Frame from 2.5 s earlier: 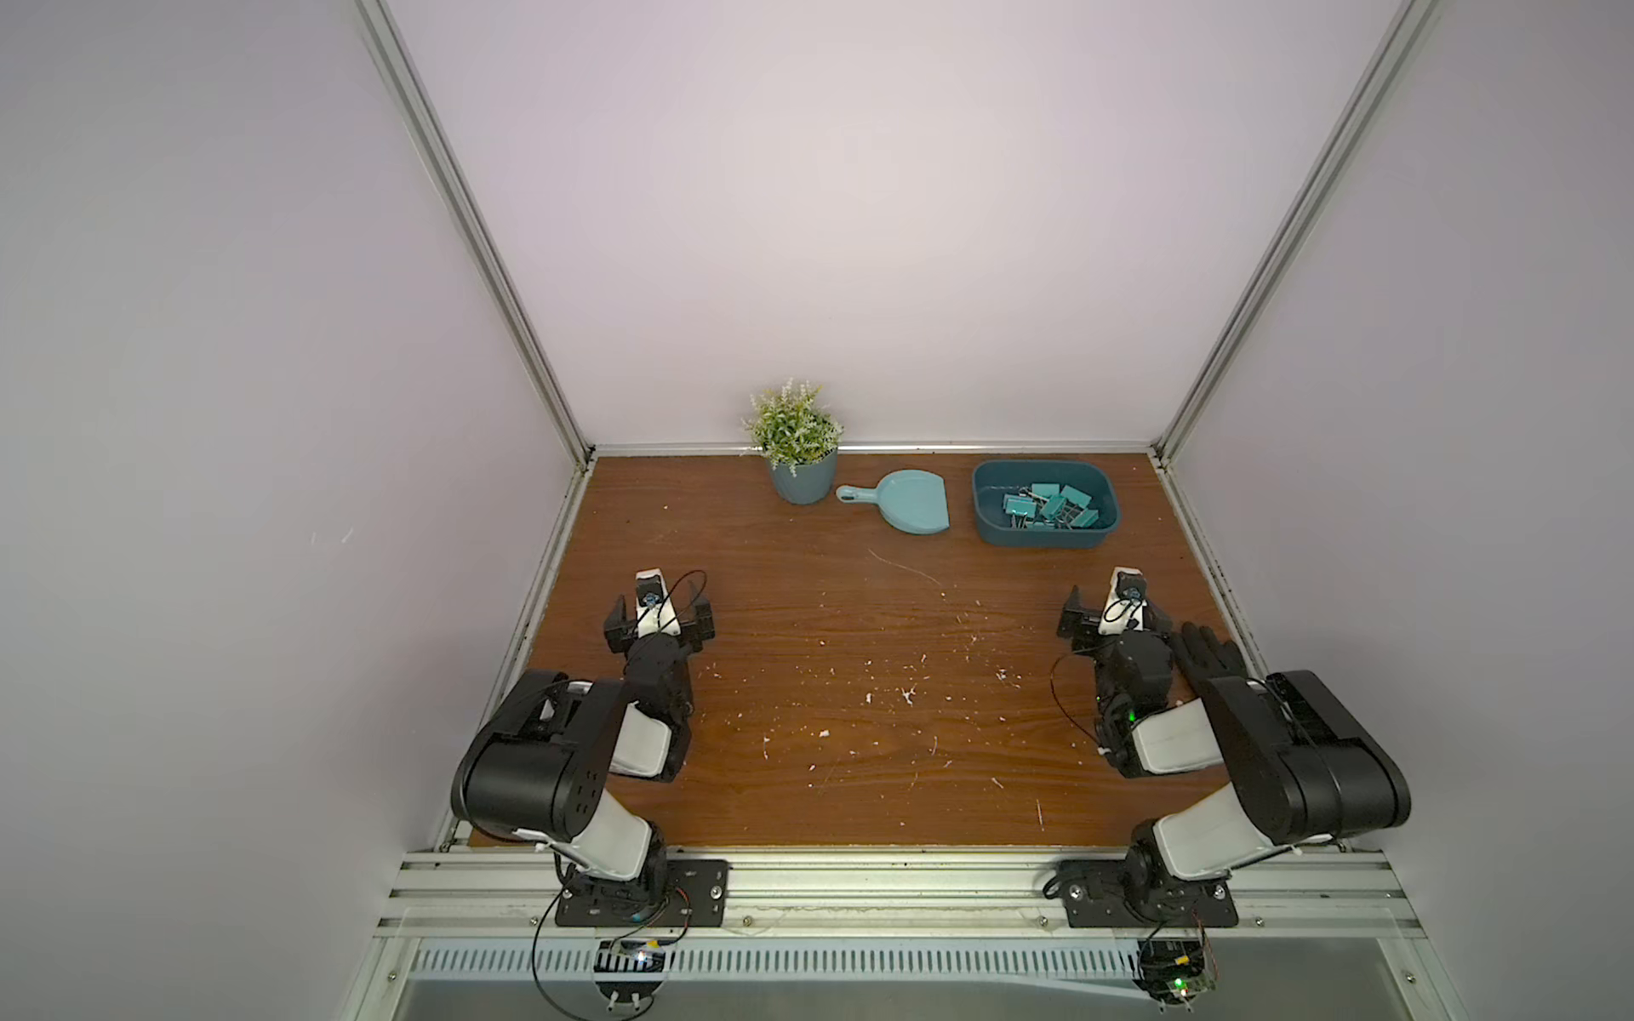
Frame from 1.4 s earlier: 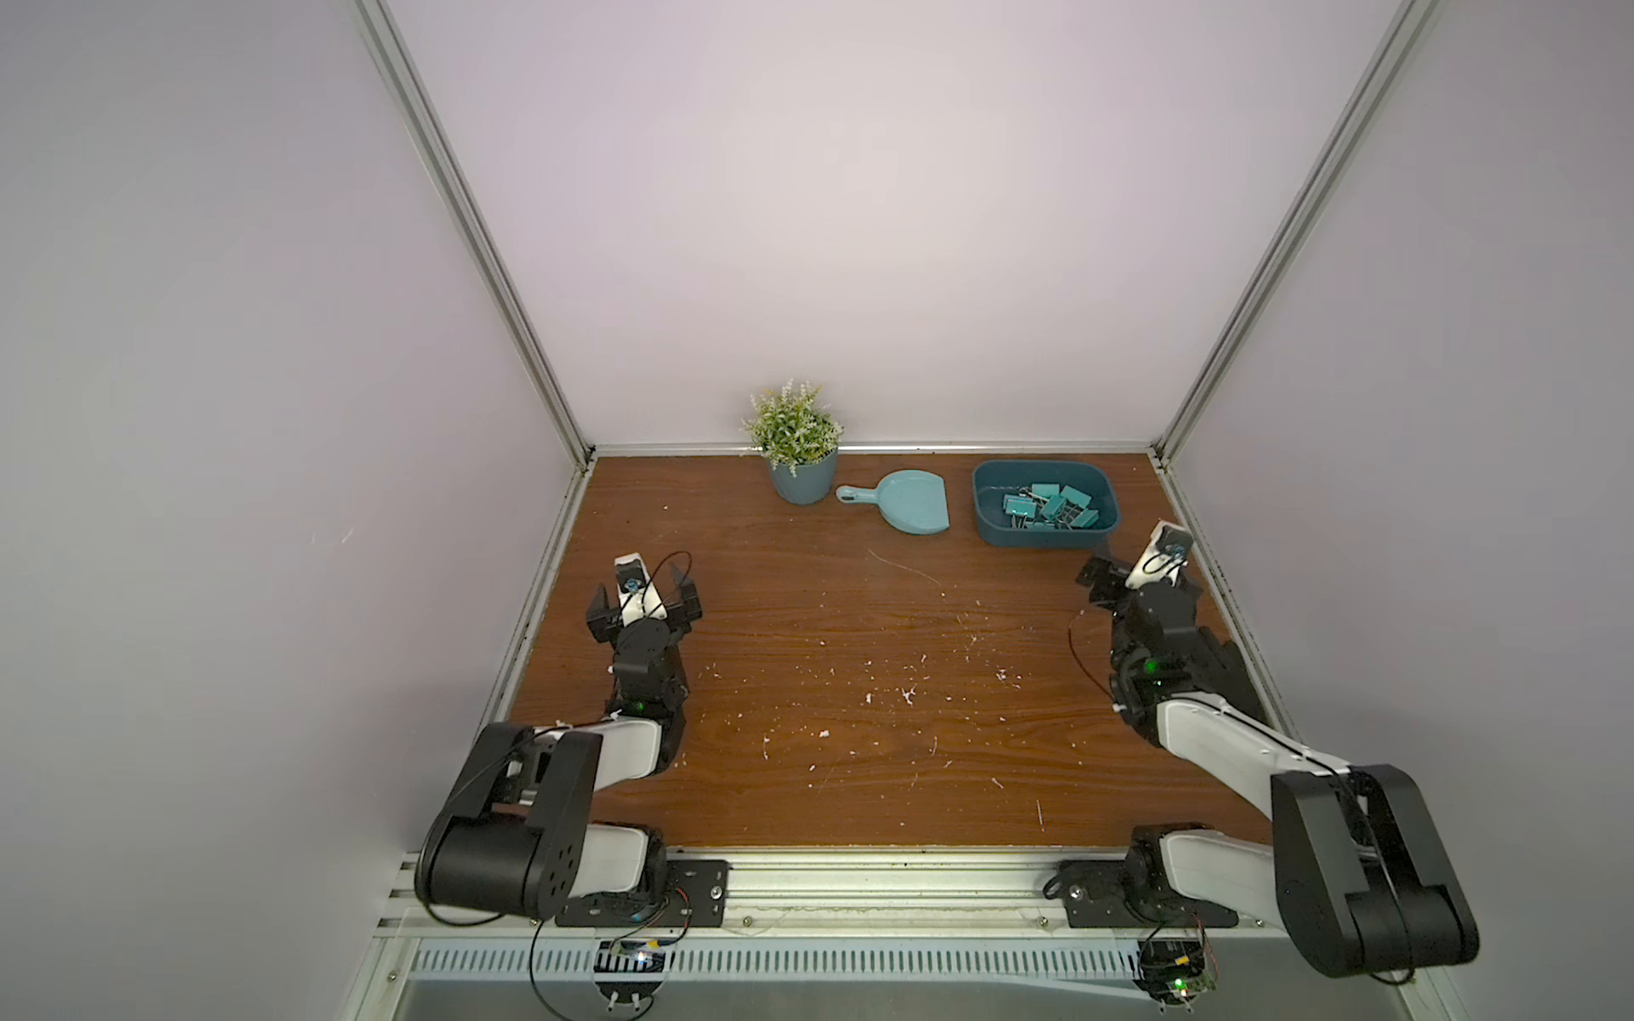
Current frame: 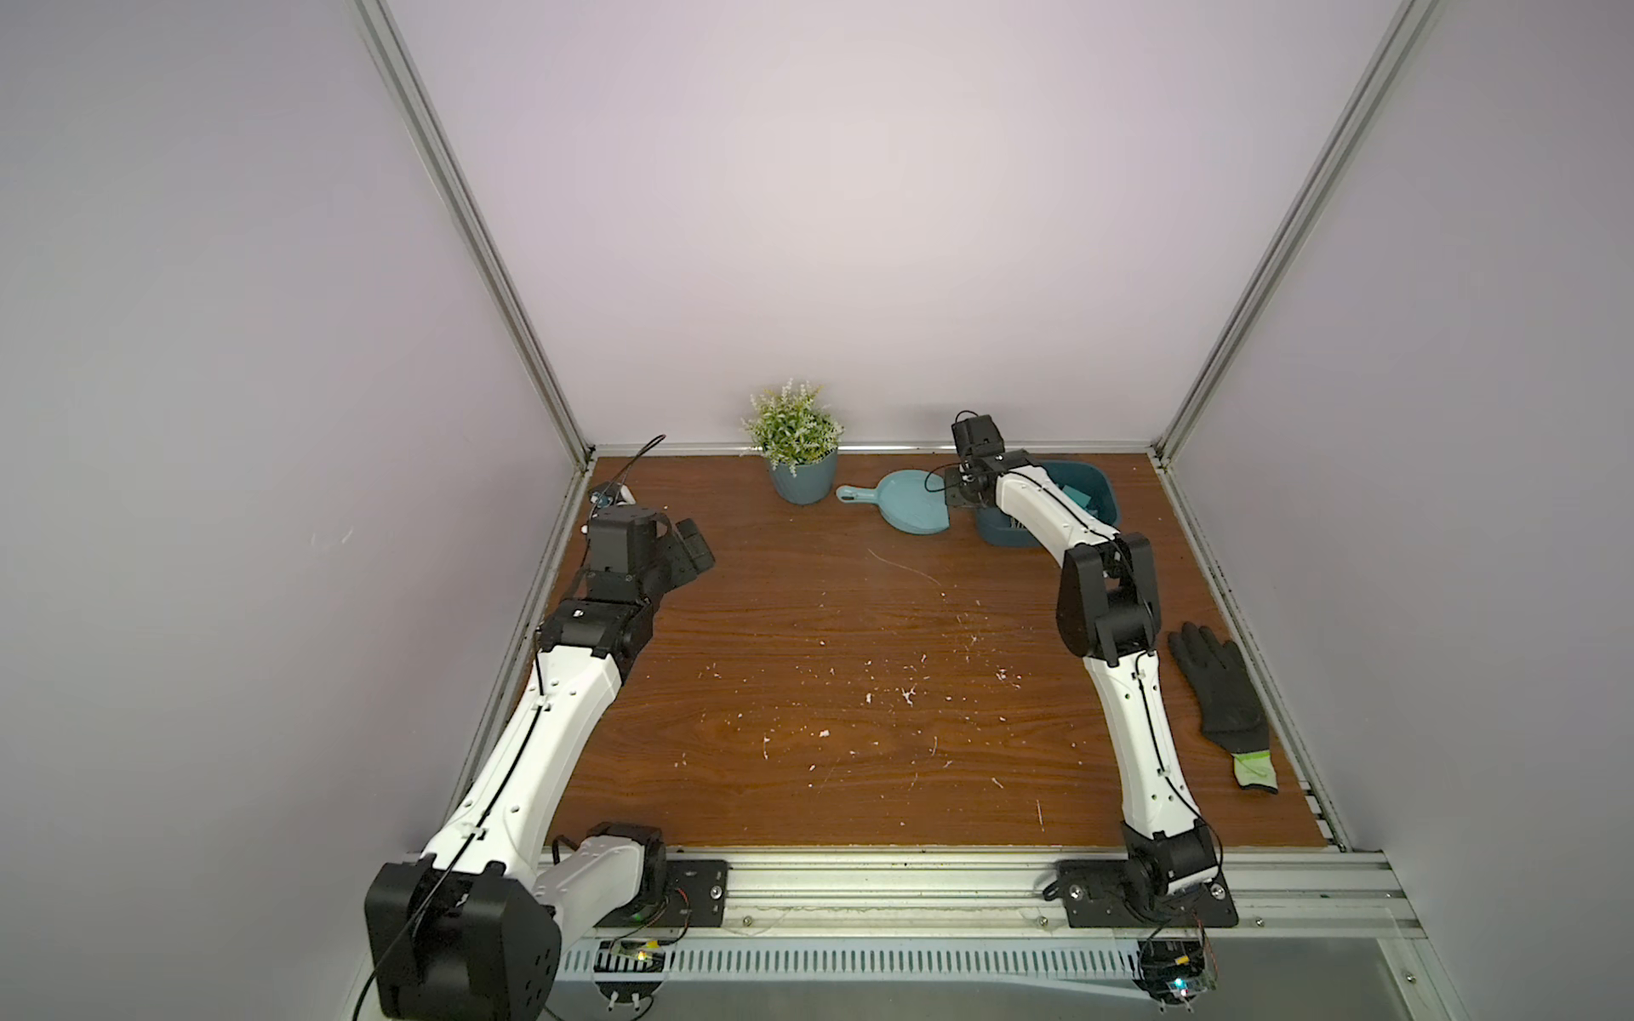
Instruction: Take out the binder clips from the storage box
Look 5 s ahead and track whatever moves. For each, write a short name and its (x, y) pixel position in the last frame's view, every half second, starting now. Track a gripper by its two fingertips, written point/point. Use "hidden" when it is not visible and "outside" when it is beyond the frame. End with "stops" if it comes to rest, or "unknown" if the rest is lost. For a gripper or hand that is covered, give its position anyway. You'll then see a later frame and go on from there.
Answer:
dark teal storage box: (1044, 503) (996, 543) (948, 584) (908, 598) (886, 597) stops
robot's left gripper: (639, 562)/(697, 531) (639, 565)/(700, 537) (641, 579)/(702, 551) (641, 589)/(702, 560) (642, 591)/(703, 563) (664, 596)/(723, 569) (746, 603)/(804, 588) (810, 594)/(872, 584) (825, 595)/(877, 588) (838, 607)/(883, 601) (850, 602)/(890, 599)
robot's right gripper: (966, 489)/(976, 489) (981, 527)/(985, 527) (904, 582)/(908, 582) (820, 595)/(824, 594) (784, 584)/(815, 583) (794, 534)/(856, 535) (925, 542)/(986, 552) (981, 559)/(1041, 572) stops

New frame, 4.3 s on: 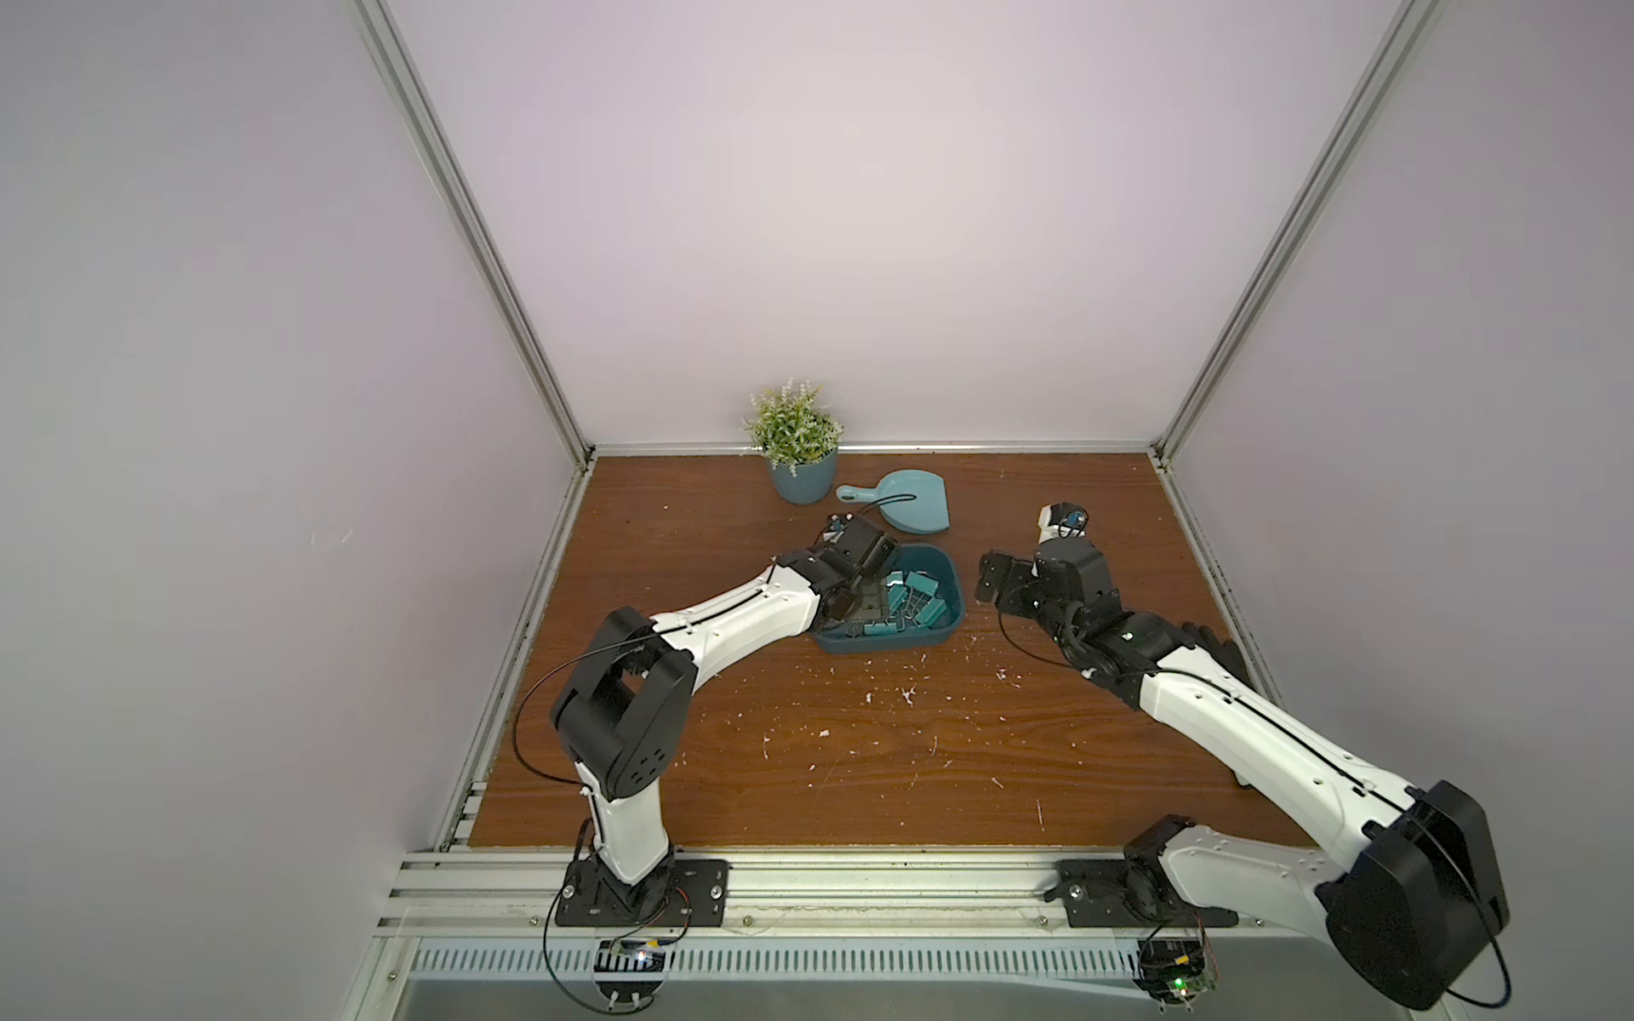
teal binder clip: hidden hidden hidden hidden (854, 601) (763, 638) (703, 670) (695, 674) (694, 674) hidden hidden
robot's left gripper: (832, 605)/(878, 599) (845, 606)/(887, 602) (849, 601)/(889, 599) (851, 600)/(881, 599) (845, 573)/(875, 570) (745, 608)/(778, 599) (672, 656)/(705, 644) (673, 663)/(720, 647) (760, 584)/(807, 573) (834, 584)/(876, 580) (841, 587)/(882, 584)
robot's right gripper: (983, 560)/(1044, 573) (984, 561)/(1044, 574) (985, 563)/(1046, 576) (985, 563)/(1046, 576) (977, 565)/(1037, 576) (917, 588)/(974, 587) (871, 591)/(927, 585) (864, 588)/(921, 583) (876, 590)/(934, 586) (933, 585)/(992, 587) (949, 588)/(1008, 591)

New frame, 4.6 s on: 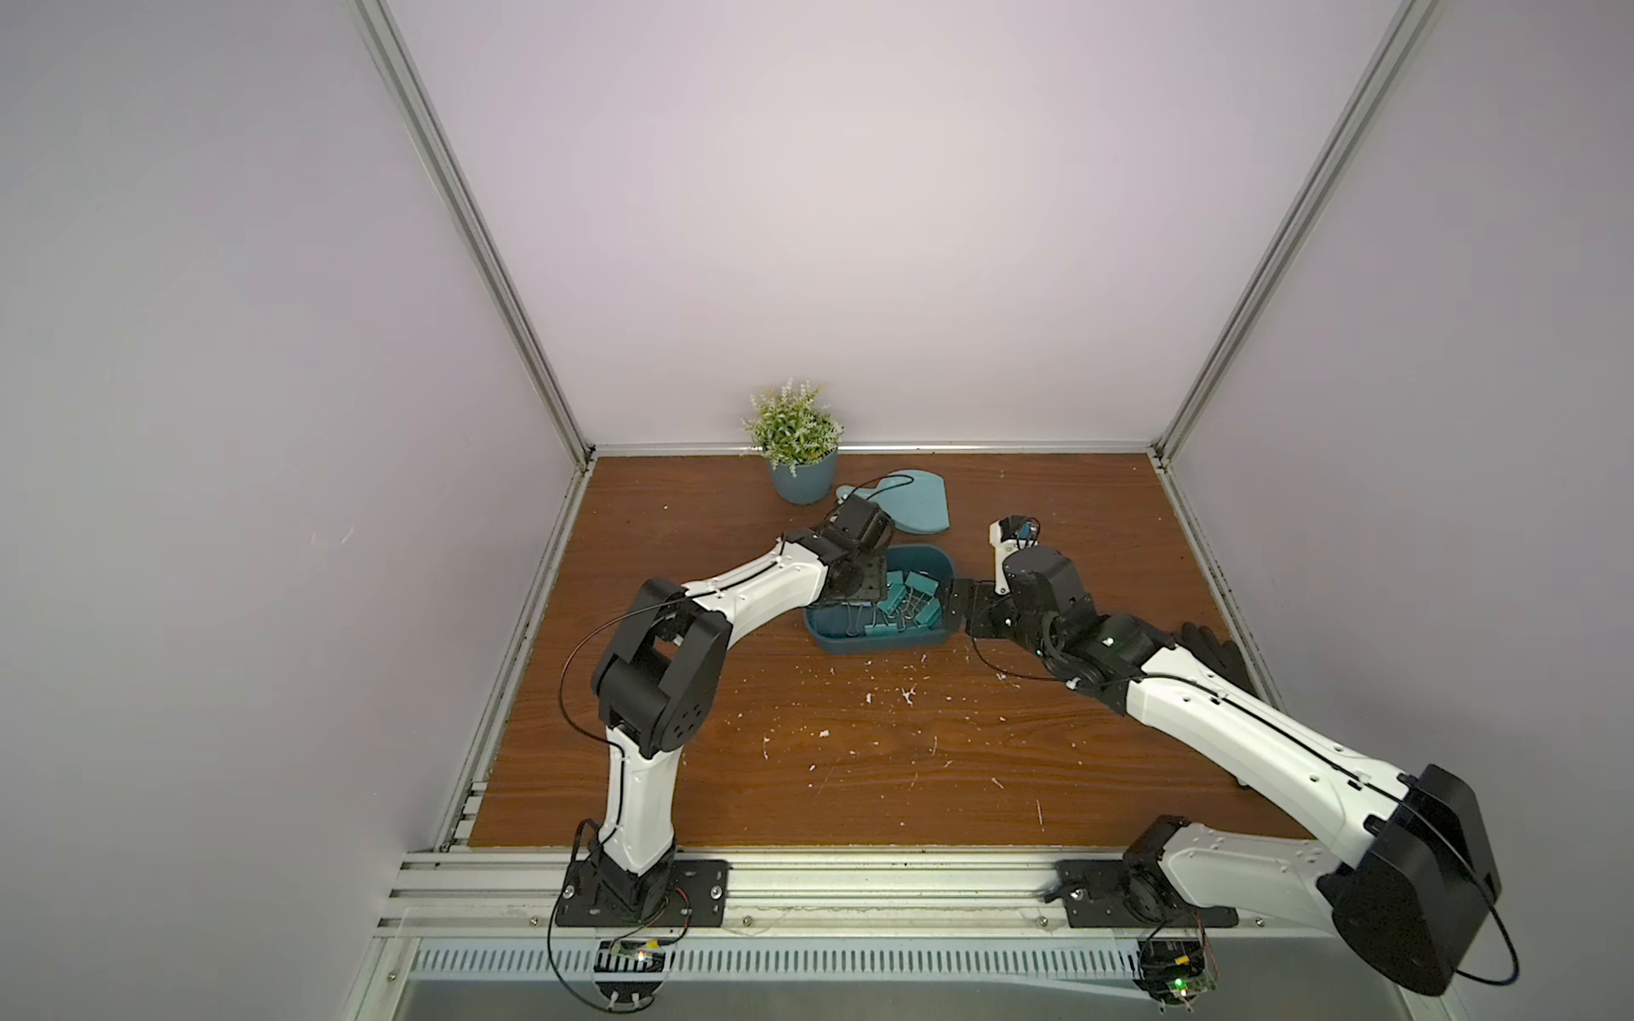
blue binder clip: (855, 597) hidden hidden hidden (845, 592) (837, 582) (779, 622) (740, 634) (721, 635) (726, 638) (747, 639)
robot's left gripper: (836, 586)/(878, 583) (840, 588)/(881, 586) (839, 592)/(879, 592) (842, 592)/(873, 592) (837, 584)/(869, 583) (824, 552)/(857, 550) (745, 602)/(781, 595) (720, 635)/(756, 623) (693, 622)/(729, 603) (716, 617)/(748, 602) (740, 621)/(778, 610)
robot's right gripper: (940, 588)/(1000, 590) (950, 587)/(1009, 591) (950, 587)/(1009, 590) (950, 587)/(1010, 590) (948, 587)/(1007, 591) (937, 590)/(995, 592) (916, 597)/(973, 596) stops

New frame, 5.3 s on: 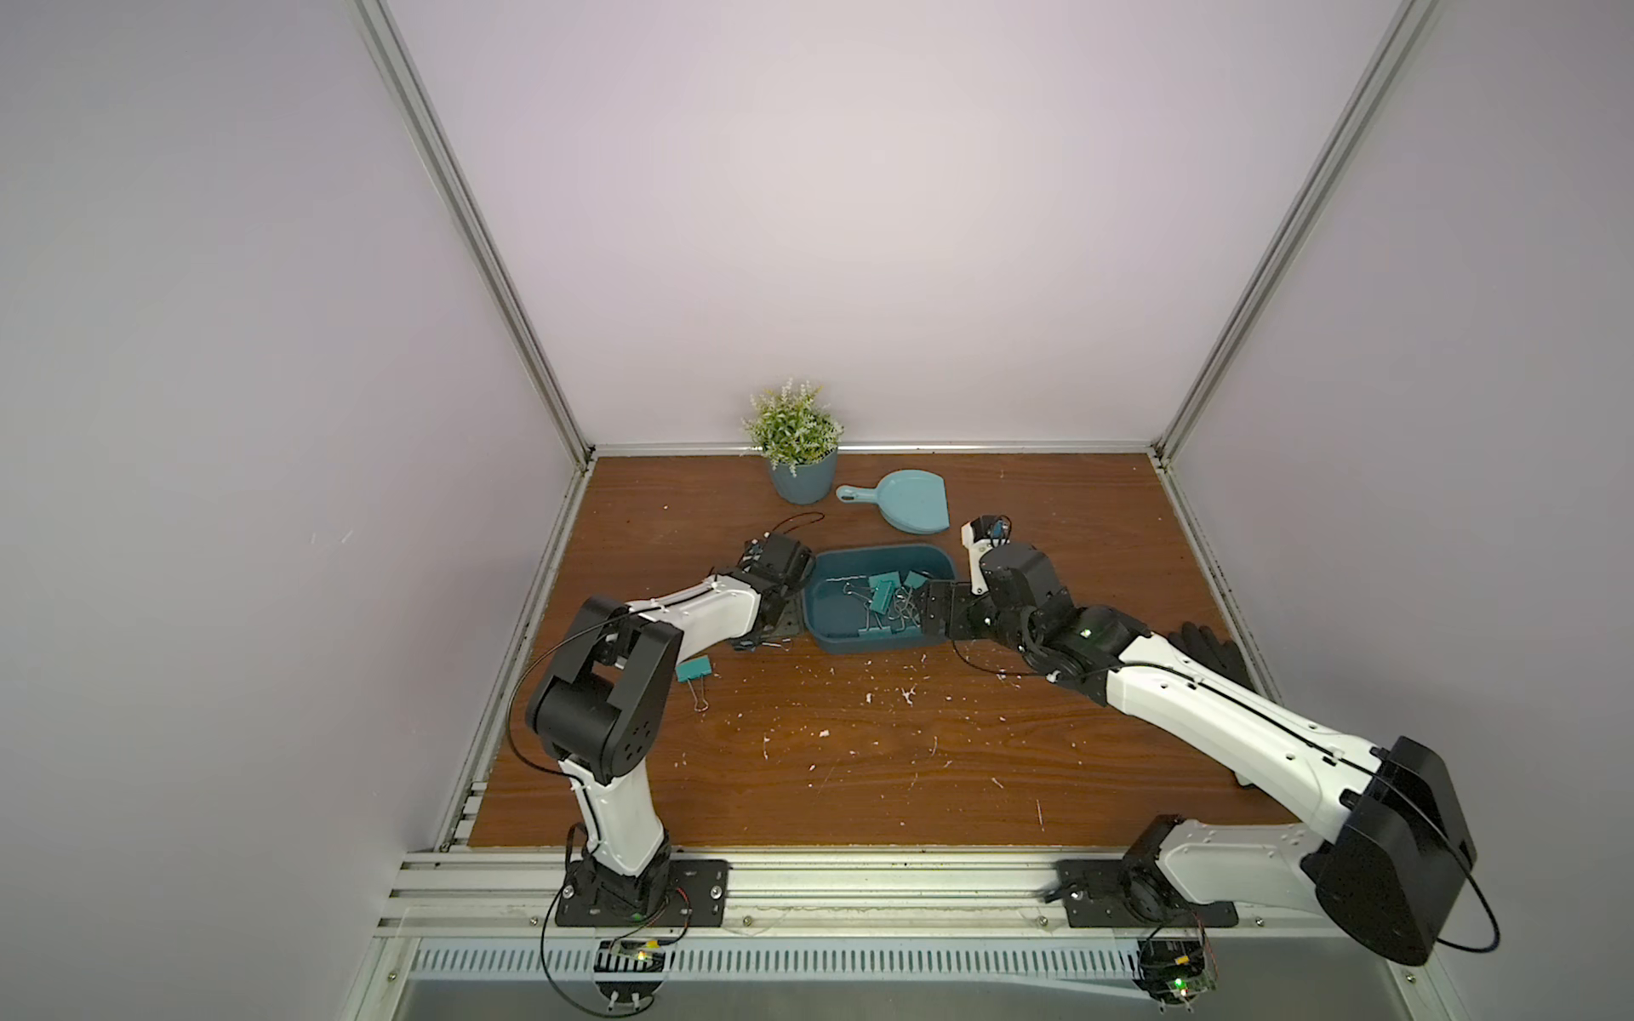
blue binder clip: (751, 641) hidden hidden hidden hidden hidden hidden hidden hidden hidden (735, 679)
robot's left gripper: (745, 628)/(786, 620) (743, 641)/(784, 636) (787, 624)/(788, 624) (788, 635)/(790, 635) (761, 677)/(766, 675) (751, 666)/(760, 662) (749, 668)/(759, 665) (746, 676)/(756, 673) (740, 703)/(750, 699) (730, 703)/(761, 690) (807, 604)/(846, 596)

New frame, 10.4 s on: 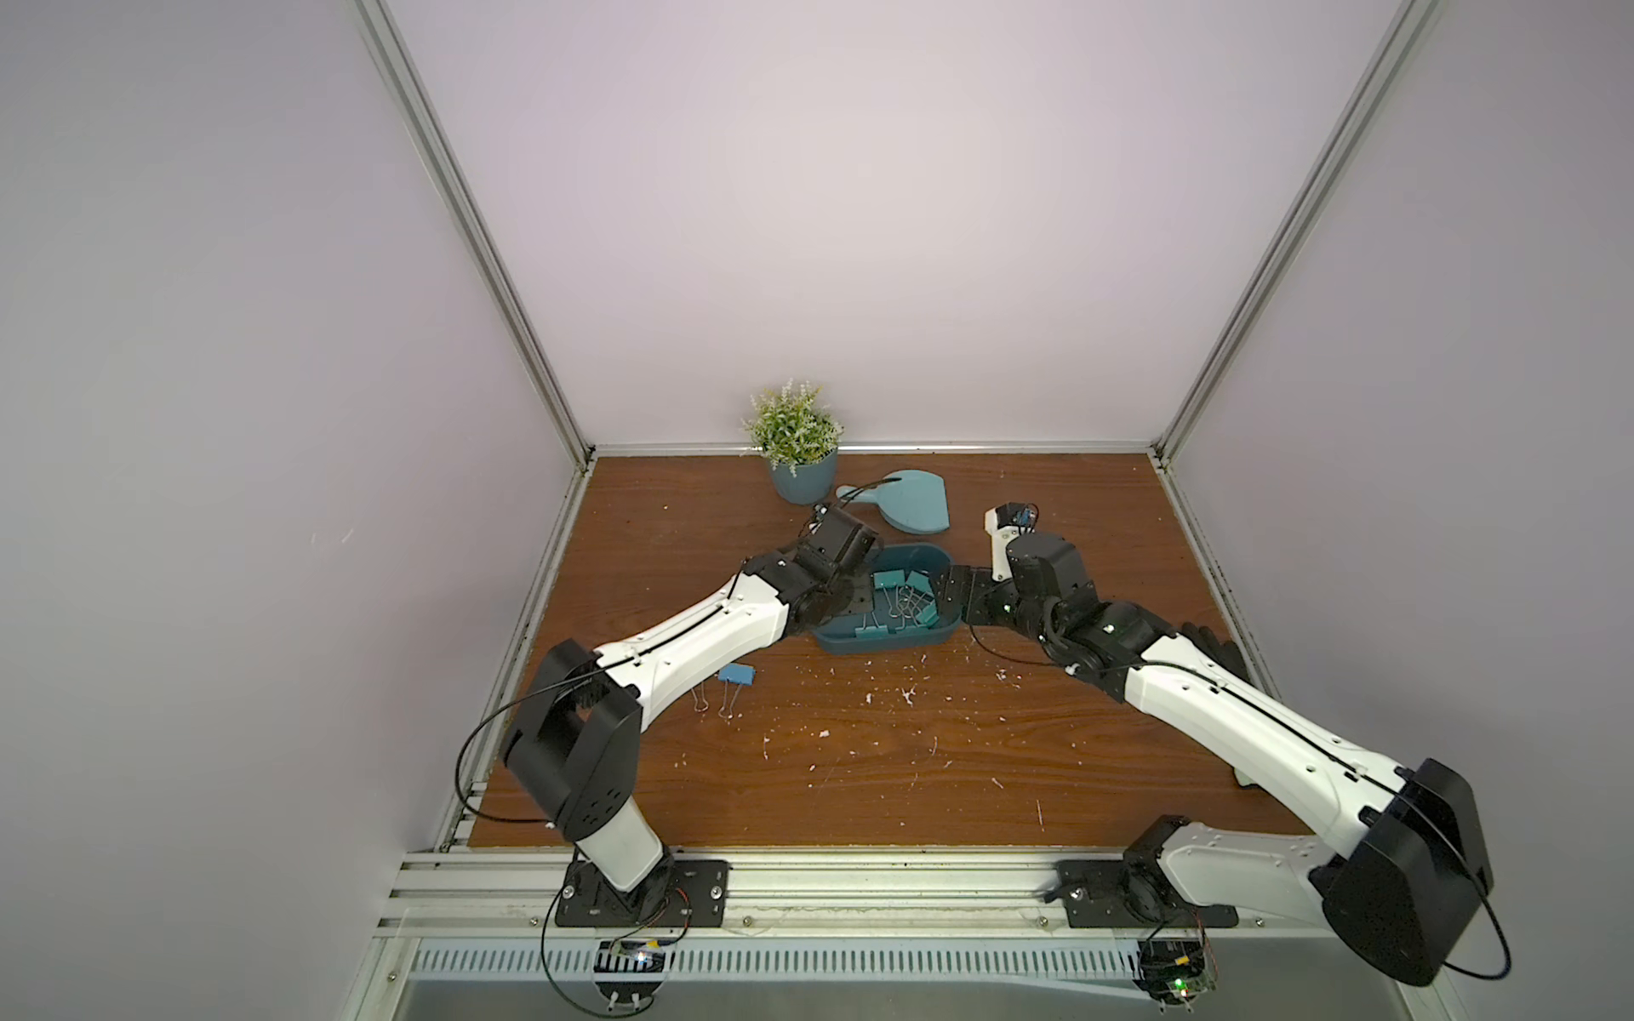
robot's left gripper: (847, 593)/(862, 590) (844, 672)/(859, 666) (818, 712)/(829, 700) (792, 702)/(799, 687) (770, 685)/(777, 669) (776, 685)/(792, 648) (764, 642)/(801, 591) (747, 635)/(790, 588) (743, 633)/(787, 587) (732, 633)/(778, 586) (715, 634)/(765, 591)
robot's right gripper: (932, 575)/(989, 579) (911, 554)/(967, 554) (920, 574)/(975, 572) (918, 584)/(971, 580) (895, 592)/(948, 585) (892, 596)/(920, 592) (884, 594)/(894, 592) (881, 600)/(890, 598) (882, 594)/(882, 594) (880, 591)/(881, 590) (859, 577)/(859, 577)

